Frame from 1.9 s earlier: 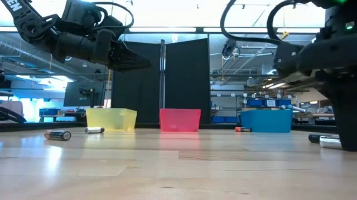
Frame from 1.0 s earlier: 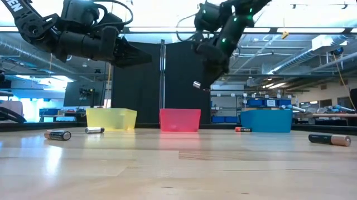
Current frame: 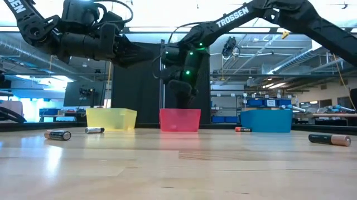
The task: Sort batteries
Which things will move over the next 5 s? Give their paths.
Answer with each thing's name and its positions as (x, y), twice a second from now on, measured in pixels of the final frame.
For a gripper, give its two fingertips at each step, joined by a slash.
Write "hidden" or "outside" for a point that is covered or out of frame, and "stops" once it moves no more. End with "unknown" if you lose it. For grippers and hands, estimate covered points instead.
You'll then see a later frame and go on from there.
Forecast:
black and copper battery: (57, 135) (57, 135) (57, 135) (57, 135) (57, 135) (57, 135) (57, 135) (57, 135) (57, 135) (67, 126) (93, 105)
robot's left gripper: (154, 56)/(154, 53) (154, 56)/(154, 54) (154, 58)/(153, 56) (154, 59)/(153, 56) (154, 58)/(153, 56) (147, 71)/(147, 70) (96, 81)/(95, 81) (70, 116)/(54, 114) (64, 135)/(46, 135) (63, 138)/(55, 138) (93, 112)/(91, 112)
robot's right gripper: (179, 113)/(180, 113) (180, 119)/(182, 119) (184, 125)/(187, 125) (183, 123)/(190, 123) (189, 82)/(190, 82) (206, 97)/(206, 97) (213, 95)/(213, 96) stops

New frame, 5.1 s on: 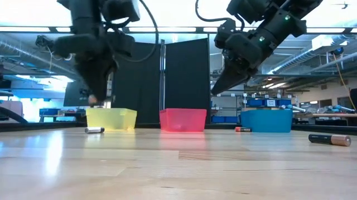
black and copper battery: (98, 101) (113, 89) hidden hidden hidden hidden hidden hidden hidden hidden hidden
red and black battery: (243, 129) (243, 129) (243, 129) (243, 129) (243, 129) (243, 129) (243, 129) (243, 129) (243, 129) (240, 128) (226, 119)
robot's left gripper: (102, 101)/(100, 101) (112, 90)/(113, 90) (117, 110)/(117, 110) (116, 120)/(117, 120) (116, 123)/(117, 123) (115, 123)/(118, 124) (132, 102)/(135, 102) (152, 66)/(153, 64) (154, 53)/(153, 49) stops
robot's right gripper: (214, 93)/(214, 93) (218, 96)/(218, 96) (218, 96)/(218, 96) (218, 96)/(218, 96) (218, 96)/(218, 96) (219, 96)/(219, 96) (215, 86)/(216, 86) (219, 93)/(220, 93) (233, 121)/(231, 119) (239, 127)/(238, 127) (239, 132)/(239, 132)

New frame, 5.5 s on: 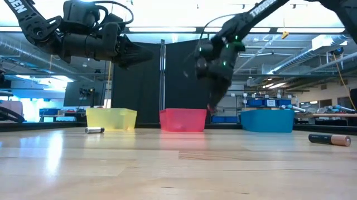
red and black battery: (213, 109) (249, 102) hidden hidden hidden hidden hidden hidden hidden hidden hidden
robot's left gripper: (154, 56)/(153, 53) (154, 56)/(153, 53) (154, 56)/(154, 54) (154, 57)/(154, 54) (154, 57)/(153, 54) (153, 57)/(153, 55) (152, 67)/(152, 66) stops
robot's right gripper: (212, 108)/(212, 109) (243, 101)/(245, 102) (252, 116)/(255, 116) (254, 117)/(256, 117) (258, 130)/(262, 130) (258, 116)/(266, 116) (207, 95)/(208, 95) (188, 107)/(188, 107) (196, 111)/(196, 111) (196, 107)/(196, 107) (205, 81)/(205, 81)

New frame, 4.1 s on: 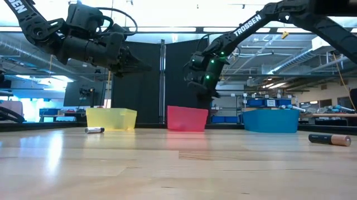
black and copper battery: (330, 139) (330, 139) (330, 139) (330, 139) (330, 139) (330, 139) (315, 135) (299, 130) (263, 121) (234, 98) (228, 70)
robot's left gripper: (151, 69)/(151, 68) (151, 70)/(151, 69) (151, 68)/(151, 68) (152, 67)/(152, 67) (151, 68)/(151, 67) (151, 68)/(151, 68) (151, 69)/(151, 68) (151, 68)/(151, 68) (156, 70)/(156, 70) (167, 68)/(167, 67) (197, 60)/(196, 55)
robot's right gripper: (198, 112)/(198, 112) (194, 100)/(194, 100) (214, 82)/(215, 82) (299, 95)/(300, 95) (342, 127)/(349, 128) (342, 140)/(348, 139) (347, 152)/(348, 152) (346, 147)/(347, 146) (267, 138)/(267, 140) (235, 100)/(234, 102) (227, 75)/(227, 77)

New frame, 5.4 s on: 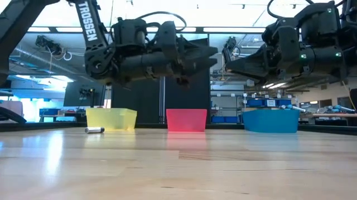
black and copper battery: (228, 60) (229, 59) (229, 58) (229, 58) (227, 53) (220, 47) (192, 53) (138, 74) (118, 79) hidden hidden
robot's left gripper: (216, 59)/(216, 49) (227, 49)/(226, 38) (232, 52)/(232, 42) (232, 48)/(232, 45) (231, 47)/(230, 45) (224, 32)/(223, 29) (200, 47)/(200, 46) (141, 77)/(140, 76) (120, 81)/(121, 80) (115, 107)/(116, 107) (113, 123)/(114, 123)
robot's right gripper: (227, 67)/(226, 69) (228, 66)/(227, 68) (228, 66)/(227, 68) (228, 65)/(227, 67) (227, 64)/(226, 70) (226, 69)/(227, 75) (228, 81)/(228, 81) (229, 86)/(229, 86) (229, 88)/(229, 88) (230, 92)/(230, 92) (230, 92)/(230, 92)

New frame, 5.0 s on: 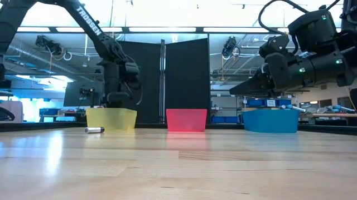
silver and black battery: (94, 130) (94, 130) (94, 130) (94, 130) (94, 130) (94, 130) (94, 130) (94, 130) (95, 130) (99, 131) (103, 131)
robot's left gripper: (113, 123)/(114, 123) (112, 127)/(113, 127) (114, 127)/(115, 127) (114, 126)/(115, 127) (125, 107)/(126, 107) (129, 90)/(129, 90) (130, 84)/(130, 84) (112, 87)/(112, 86) (100, 108)/(103, 107) (94, 127)/(98, 127) (95, 129)/(99, 129)
robot's right gripper: (230, 92)/(230, 92) (230, 92)/(230, 93) (230, 92)/(230, 93) (230, 92)/(230, 93) (230, 92)/(230, 93) (221, 88)/(221, 89) (227, 75)/(227, 76) (214, 84)/(214, 84) stops

